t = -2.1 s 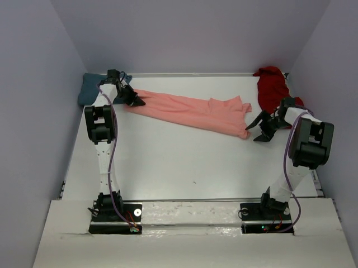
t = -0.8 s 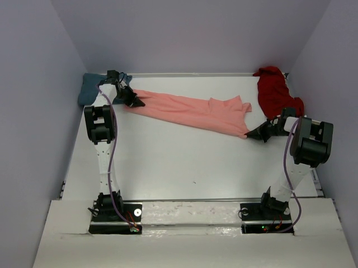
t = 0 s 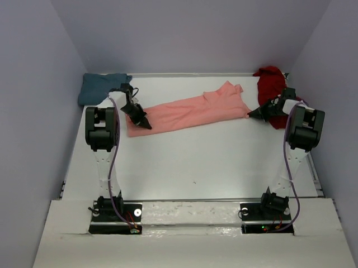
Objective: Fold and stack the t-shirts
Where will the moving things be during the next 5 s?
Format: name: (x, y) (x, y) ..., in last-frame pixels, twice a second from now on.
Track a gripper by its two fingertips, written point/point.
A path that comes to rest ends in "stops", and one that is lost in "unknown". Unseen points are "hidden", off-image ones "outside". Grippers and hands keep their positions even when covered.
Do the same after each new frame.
pink t-shirt: (191, 111) (189, 110) (187, 109) (187, 109) (187, 109) (187, 109) (185, 109) (186, 110) (189, 113) (193, 119) (197, 125)
robot's left gripper: (151, 127)/(151, 127) (158, 149)/(158, 149) (165, 141)/(165, 141) (164, 105)/(164, 105) (147, 123)/(153, 120) (137, 132)/(144, 129) (137, 129)/(137, 129) (137, 131)/(137, 131) (146, 138)/(146, 138) (154, 148)/(154, 148) (167, 166)/(167, 166)
robot's right gripper: (247, 115)/(247, 115) (239, 97)/(239, 97) (237, 81)/(239, 90) (238, 85)/(241, 95) (239, 89)/(243, 99) (239, 90)/(243, 99) (238, 90)/(243, 100) (237, 93)/(241, 101) (235, 98)/(235, 98) (230, 100)/(230, 100) (225, 98)/(225, 98)

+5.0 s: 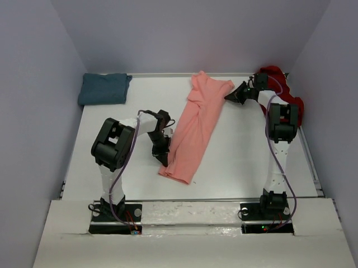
pink t-shirt: (197, 125) (196, 126) (195, 127) (193, 128) (191, 131) stops
robot's left gripper: (167, 166)/(167, 166) (173, 170)/(173, 170) (183, 172)/(183, 172) (184, 177)/(184, 177) (182, 181)/(182, 181) (184, 174)/(184, 174) (186, 168)/(186, 168) (176, 170)/(176, 170) (170, 174)/(178, 172) (174, 177)/(181, 175) (178, 181)/(178, 181)
robot's right gripper: (225, 98)/(225, 98) (211, 97)/(211, 97) (204, 95)/(204, 95) (204, 92)/(204, 92) (212, 89)/(212, 89) (215, 95)/(221, 103) (218, 126)/(227, 130) (212, 169)/(222, 170) (210, 177)/(220, 178) (204, 180)/(214, 179) (200, 182)/(208, 181)

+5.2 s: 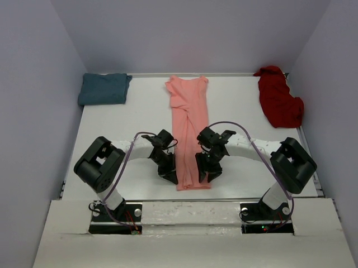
pink t-shirt: (191, 131) (191, 131) (191, 131) (191, 131) (191, 132) (191, 133) (191, 133) (191, 134) (190, 135) stops
robot's left gripper: (178, 183)/(178, 183) (177, 183)/(179, 183) (175, 183)/(183, 181) (180, 183)/(180, 183) (180, 183)/(180, 183) (180, 184)/(180, 184) (180, 184)/(180, 184) (178, 184)/(178, 184) (175, 185)/(175, 185) (174, 188)/(174, 188) (168, 191)/(179, 187)
robot's right gripper: (199, 182)/(207, 181) (203, 182)/(203, 182) (203, 182)/(203, 182) (203, 182)/(203, 182) (205, 182)/(205, 182) (208, 183)/(208, 183) (209, 184)/(209, 184) (212, 186)/(212, 186) (213, 187)/(213, 187) (213, 188)/(213, 188) (208, 190)/(219, 189)

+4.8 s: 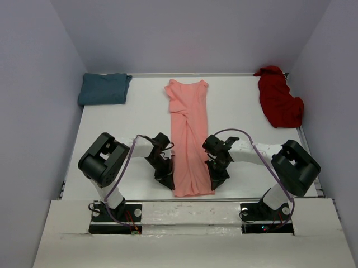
robot's left gripper: (174, 189)/(174, 189) (166, 184)/(177, 181) (159, 164)/(169, 159) (170, 153)/(178, 148) (168, 161)/(176, 156) (170, 161)/(178, 156) (174, 160)/(180, 156) (176, 160)/(176, 160) (175, 160)/(176, 160) (176, 160)/(176, 160) (178, 153)/(178, 153)
robot's right gripper: (213, 189)/(213, 189) (208, 189)/(221, 188) (211, 159)/(219, 161) (202, 150)/(210, 155) (205, 152)/(212, 157) (207, 157)/(214, 162) (206, 157)/(212, 161) (210, 160)/(210, 160) (211, 160)/(211, 160) (211, 159)/(211, 159) (209, 150)/(209, 150)

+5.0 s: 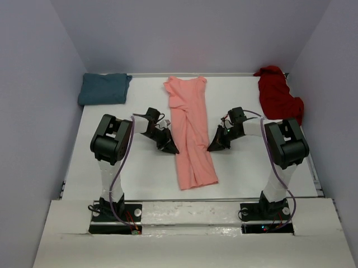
pink t-shirt: (190, 132) (189, 126) (188, 122) stops
robot's left gripper: (178, 153)/(178, 153) (170, 140)/(170, 139) (168, 144)/(171, 142) (166, 154)/(171, 150) (164, 167)/(170, 164) (171, 173)/(176, 170) (171, 173)/(176, 170) (171, 174)/(177, 170) (171, 176)/(176, 173) (171, 176)/(173, 175) (172, 175)/(172, 175)
robot's right gripper: (209, 150)/(209, 150) (209, 144)/(209, 144) (209, 146)/(209, 146) (207, 144)/(214, 149) (216, 169)/(224, 174) (208, 175)/(217, 180) (202, 170)/(210, 176) (202, 170)/(208, 174) (204, 170)/(209, 173) (205, 173)/(207, 174) (207, 174)/(207, 174)

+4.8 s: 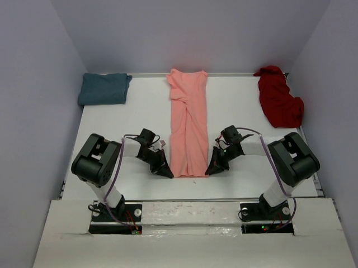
pink t-shirt: (189, 123) (189, 122) (188, 117) (188, 113) (188, 111) (187, 109) (187, 108) (187, 107) stops
robot's left gripper: (173, 176)/(173, 176) (172, 168)/(172, 168) (173, 161)/(173, 161) (175, 146)/(175, 146) (171, 139)/(171, 139) (172, 132)/(172, 132) (172, 126)/(172, 126) (171, 119)/(171, 119) (172, 118)/(172, 118) (173, 114)/(173, 114) (174, 114)/(174, 114)
robot's right gripper: (206, 175)/(206, 175) (207, 171)/(207, 171) (205, 164)/(205, 164) (204, 154)/(204, 154) (204, 142)/(204, 142) (204, 135)/(204, 135) (205, 128)/(205, 128) (204, 123)/(204, 123) (204, 121)/(204, 121) (202, 117)/(202, 117) (203, 113)/(203, 113)

